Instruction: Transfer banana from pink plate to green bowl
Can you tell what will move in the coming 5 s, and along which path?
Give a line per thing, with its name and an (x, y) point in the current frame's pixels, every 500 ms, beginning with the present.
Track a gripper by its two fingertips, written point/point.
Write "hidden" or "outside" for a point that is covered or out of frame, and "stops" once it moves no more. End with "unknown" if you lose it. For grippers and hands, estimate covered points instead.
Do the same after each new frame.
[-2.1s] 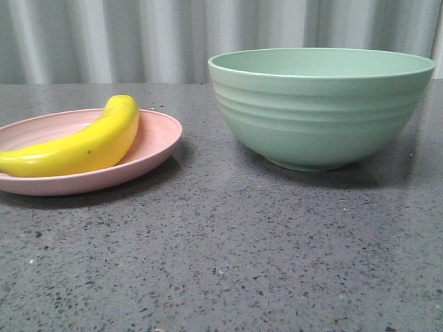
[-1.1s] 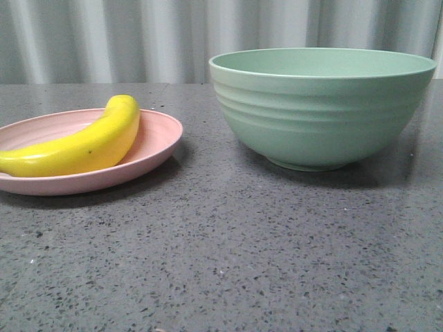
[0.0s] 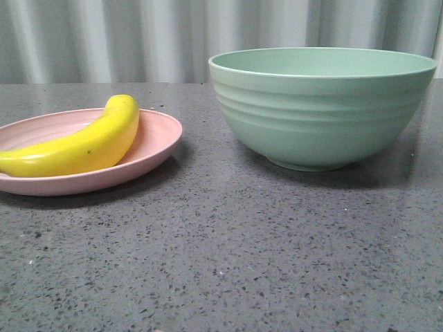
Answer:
yellow banana: (80, 145) (80, 145) (80, 145) (80, 145) (79, 145) (78, 143) (71, 117) (115, 55) (142, 43) (160, 46) (185, 45)
left black gripper: outside outside outside (91, 111)/(61, 102) (96, 126)/(67, 114) (104, 152)/(78, 133) (101, 128)/(76, 109) (165, 61)/(137, 46) (200, 47)/(170, 33) (220, 43)/(187, 30) (223, 23)/(181, 12)
right black gripper: outside outside outside outside outside outside outside outside outside (246, 26)/(256, 2) (245, 8)/(259, 0)

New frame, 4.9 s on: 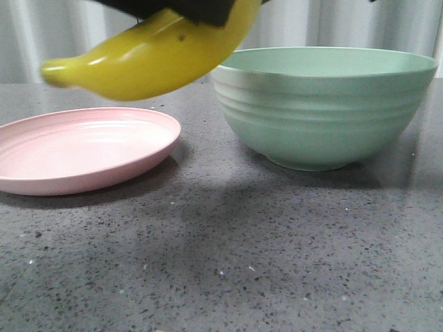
yellow banana: (168, 48) (251, 35) (341, 68) (360, 92) (357, 95) stops
green ribbed bowl: (321, 107) (321, 107) (331, 102) (320, 107) stops

